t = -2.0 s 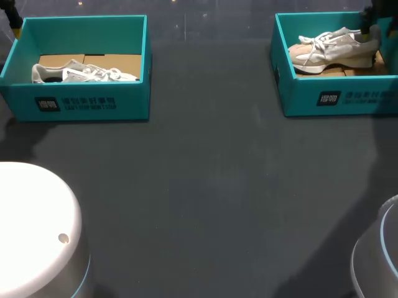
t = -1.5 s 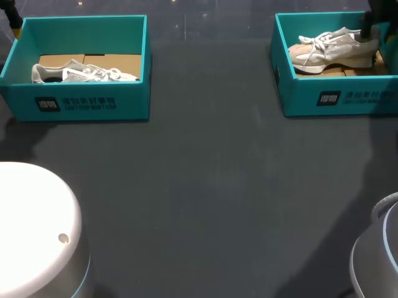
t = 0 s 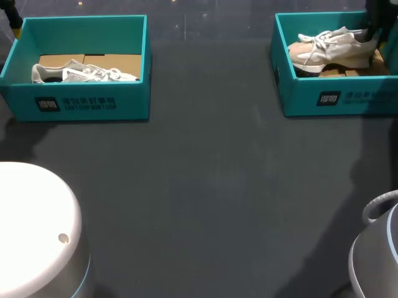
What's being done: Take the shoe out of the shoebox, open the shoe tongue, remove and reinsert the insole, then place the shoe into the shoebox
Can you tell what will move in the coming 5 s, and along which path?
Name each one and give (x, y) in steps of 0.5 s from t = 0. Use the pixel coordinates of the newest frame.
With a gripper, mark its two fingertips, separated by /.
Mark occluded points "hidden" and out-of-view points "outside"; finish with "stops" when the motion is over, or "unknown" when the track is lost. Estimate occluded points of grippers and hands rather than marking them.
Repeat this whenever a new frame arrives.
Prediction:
white and beige sneaker: (333, 52) (334, 50) (336, 34) (336, 23) (336, 11) (325, 13) (298, 34) (270, 56) (245, 86) (225, 132) (217, 153)
robot's right gripper: (371, 51)/(377, 50) (374, 46)/(380, 46) (382, 29)/(388, 28) (394, 14)/outside outside outside (350, 11)/(357, 9) (323, 43)/(330, 42) (310, 79)/(317, 78) (289, 125)/(297, 125) (277, 144)/(284, 144)

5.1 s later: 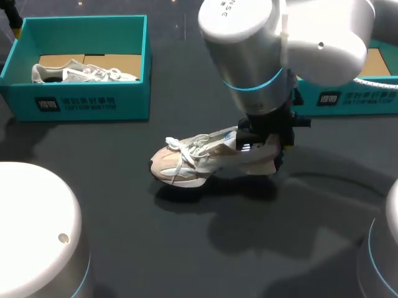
white and beige sneaker: (216, 156) (212, 165) (208, 174) (205, 183) (201, 191) (198, 195) stops
robot's right gripper: (277, 148)/(284, 148) (277, 150)/(284, 150) (271, 171)/(278, 171) (263, 178)/(270, 179) (261, 186)/(267, 186) (256, 189)/(262, 188) (253, 190)/(262, 190) (240, 182)/(273, 181) (245, 160)/(282, 156) (258, 152)/(292, 145) (281, 144)/(309, 130)

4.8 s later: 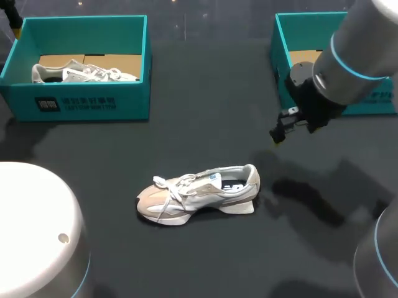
robot's right gripper: (274, 143)/(305, 132) (290, 151)/(307, 132) (334, 162)/(331, 136) (338, 164)/(335, 138) (337, 184)/(333, 157) (327, 189)/(322, 163) (321, 193)/(316, 166) (309, 194)/(303, 166) (292, 195)/(287, 167) (277, 197)/(273, 169) (265, 200)/(260, 171)

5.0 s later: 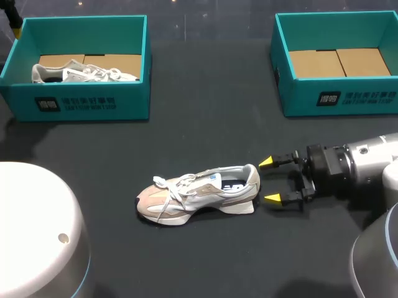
robot's left gripper: (15, 37)/outside (15, 37)/outside (15, 37)/outside (15, 37)/outside (15, 37)/outside (15, 37)/outside (15, 37)/outside (15, 37)/outside (27, 35)/outside (55, 48)/(21, 65) (67, 48)/(41, 72)
robot's right gripper: (265, 200)/(260, 171) (256, 202)/(251, 174) (250, 203)/(245, 174) (244, 205)/(238, 176) (240, 206)/(235, 177) (239, 204)/(234, 179) (239, 204)/(237, 179) stops

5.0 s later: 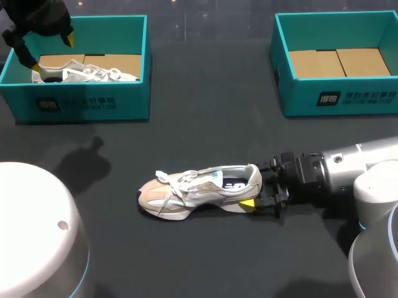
robot's left gripper: (67, 48)/(41, 72) (67, 49)/(45, 76) (84, 71)/(79, 101) (110, 93)/(122, 115) (143, 106)/(162, 128) (147, 106)/(170, 127) (160, 141)/(195, 153) (169, 141)/(204, 151) (178, 157)/(215, 162) (193, 169)/(230, 173) (195, 175)/(229, 179)

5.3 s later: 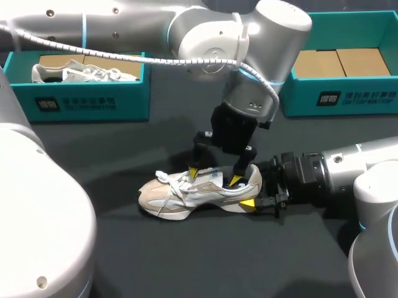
robot's left gripper: (194, 177)/(227, 183) (194, 178)/(220, 183) (200, 178)/(213, 181) (201, 176)/(206, 177) (187, 175)/(189, 175) (161, 183)/(162, 183) (150, 192)/(152, 192) (131, 193)/(147, 194) (141, 182)/(158, 183) (158, 151)/(175, 155) (183, 130)/(195, 136)

